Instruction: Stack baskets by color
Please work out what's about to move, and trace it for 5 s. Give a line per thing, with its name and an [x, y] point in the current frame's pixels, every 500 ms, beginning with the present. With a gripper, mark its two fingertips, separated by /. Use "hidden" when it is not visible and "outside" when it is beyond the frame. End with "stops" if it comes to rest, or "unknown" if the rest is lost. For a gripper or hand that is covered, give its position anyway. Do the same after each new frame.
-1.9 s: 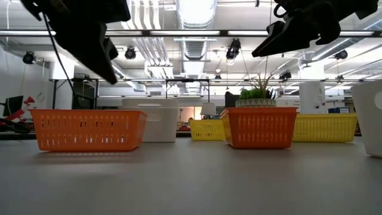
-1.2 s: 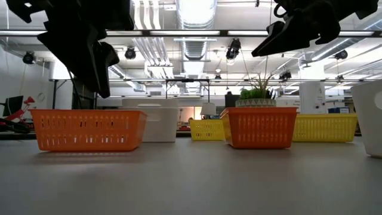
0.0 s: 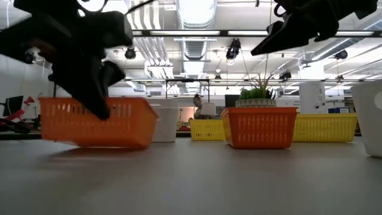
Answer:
orange slotted basket: [98, 122] [114, 83] [123, 62] [124, 67] [128, 66] [145, 70] [162, 73] [182, 75] [209, 77] [229, 84] [246, 95]
robot's left gripper: [103, 113]/[103, 113] [115, 32]/[115, 32] [110, 41]/[110, 41] [110, 54]/[110, 54] [115, 50]/[115, 50] [128, 39]/[109, 34] [143, 19]/[133, 20] [131, 11]/[127, 12] [126, 2]/[123, 2] stops
robot's right gripper: [256, 49]/[251, 51] [237, 8]/[225, 15] [197, 12]/[182, 18] [173, 41]/[156, 47] [164, 54]/[162, 54] [170, 69]/[170, 69] [179, 78]/[179, 78] [185, 58]/[185, 58] [208, 68]/[208, 68] [233, 70]/[233, 70] [255, 86]/[255, 86]

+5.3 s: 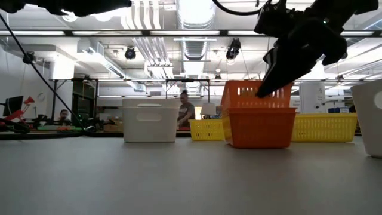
orange slotted basket: [257, 102] [258, 122] stops
white bin with handle holes: [378, 118] [378, 118] [378, 118] [378, 118] [378, 118] [378, 118] [378, 118] [376, 118] [372, 117] [369, 116] [369, 116]
robot's left gripper: [130, 4]/[127, 4] [148, 21]/[146, 20] [164, 21]/[163, 19] [168, 17]/[168, 16] [167, 15]/[168, 13] [167, 9]/[168, 9] outside outside outside outside outside
robot's right gripper: [256, 95]/[255, 95] [258, 66]/[254, 70] [277, 27]/[270, 37] outside outside outside outside outside outside outside outside

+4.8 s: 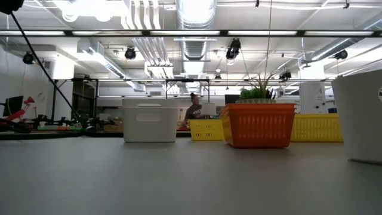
white bin with handle holes: [369, 116] [369, 116] [369, 116] [371, 110] [371, 81] [319, 44] [266, 18] [209, 35] [167, 41] [160, 63] [161, 75]
robot's right gripper: outside outside outside outside outside outside outside [212, 18]/[212, 18] [167, 30]/[167, 30] [160, 48]/[160, 48] [158, 67]/[158, 67]

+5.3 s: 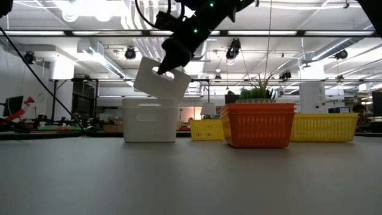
white bin with handle holes: [161, 82] [152, 90] [150, 94] [150, 96] [150, 96] [150, 96] [150, 96] [152, 93] [156, 86] [153, 90] [154, 96]
robot's left gripper: outside outside outside outside [155, 34]/[155, 32] [162, 69]/[159, 70] [161, 91]/[159, 93] [160, 90]/[160, 90] [165, 71]/[165, 71] [161, 78]/[161, 78] [161, 81]/[161, 81]
robot's right gripper: [159, 72]/[159, 72] [156, 70]/[158, 68] [175, 43]/[176, 43] [228, 24]/[227, 26] [252, 26]/[250, 27] [267, 24]/[265, 25] [269, 26]/[267, 28] [269, 26]/[267, 28] [270, 28]/[267, 30] stops

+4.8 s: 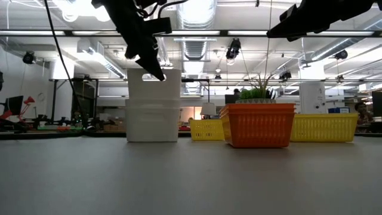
white bin with handle holes: [155, 90] [153, 106] [152, 111] stops
yellow slotted basket: [209, 130] [209, 130] [209, 130] [209, 130] [209, 130] [209, 130] [209, 130] [209, 130] [210, 121] [216, 70] [275, 59]
robot's left gripper: [162, 79]/[162, 79] [158, 84]/[157, 86] [164, 63]/[163, 64] [178, 34]/[177, 34] [168, 4]/[168, 5] outside outside stops
robot's right gripper: [270, 30]/[268, 31] [270, 31]/[268, 32] [272, 34]/[269, 35] [268, 38]/[266, 39] [238, 47]/[238, 47] [211, 59]/[211, 59] [206, 101]/[205, 100] [200, 122]/[201, 121] [199, 120]/[199, 120] [204, 57]/[204, 57] [244, 33]/[244, 33]

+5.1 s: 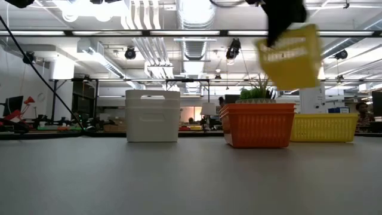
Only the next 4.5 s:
yellow slotted basket: [289, 59] [313, 79] [318, 93] [317, 105] [317, 113] [317, 113] [319, 122] stops
robot's left gripper: outside outside outside outside outside outside outside [110, 13]/[103, 13] [97, 19]/[91, 17] [86, 12]/[79, 9]
robot's right gripper: [266, 48]/[266, 48] [281, 74]/[281, 74] [286, 87]/[286, 87] [281, 92]/[284, 92] [272, 86]/[279, 85] [277, 94]/[277, 94] [274, 102]/[274, 102] [249, 66]/[249, 66] [302, 45]/[302, 45] [317, 42]/[317, 42]

